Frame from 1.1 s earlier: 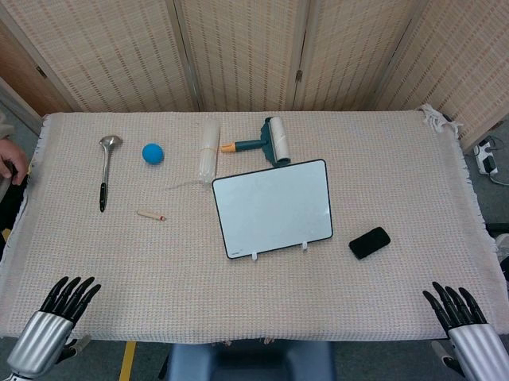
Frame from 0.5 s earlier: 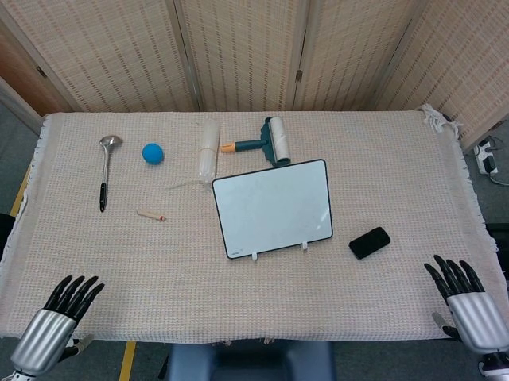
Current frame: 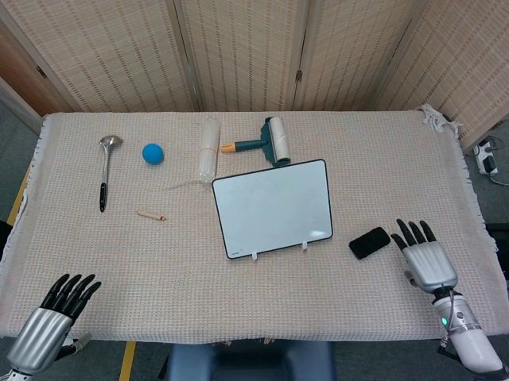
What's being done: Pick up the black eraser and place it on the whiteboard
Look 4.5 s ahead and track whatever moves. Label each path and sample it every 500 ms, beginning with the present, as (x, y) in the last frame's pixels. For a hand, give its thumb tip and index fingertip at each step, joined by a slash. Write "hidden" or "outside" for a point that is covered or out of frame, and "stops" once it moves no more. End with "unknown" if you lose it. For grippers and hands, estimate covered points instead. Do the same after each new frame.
black eraser: (370, 243) (370, 243) (368, 242) (352, 235) (319, 225) (293, 216) (292, 209) stops
left robot hand: (91, 334)/(101, 283) (91, 333)/(100, 281) (89, 332)/(98, 280) (88, 333)/(98, 281) (86, 336)/(95, 282) (81, 338)/(87, 283) (78, 338)/(82, 283) (77, 337)/(82, 282) (79, 336)/(85, 282) (81, 335)/(89, 283)
right robot hand: (406, 271)/(392, 235) (372, 248)/(366, 225) (366, 246)/(362, 225) (353, 241)/(347, 217) (324, 235)/(315, 208) (296, 227)/(287, 202) (293, 220)/(285, 191) (298, 227)/(289, 188) (346, 268)/(338, 224) (406, 313)/(401, 265)

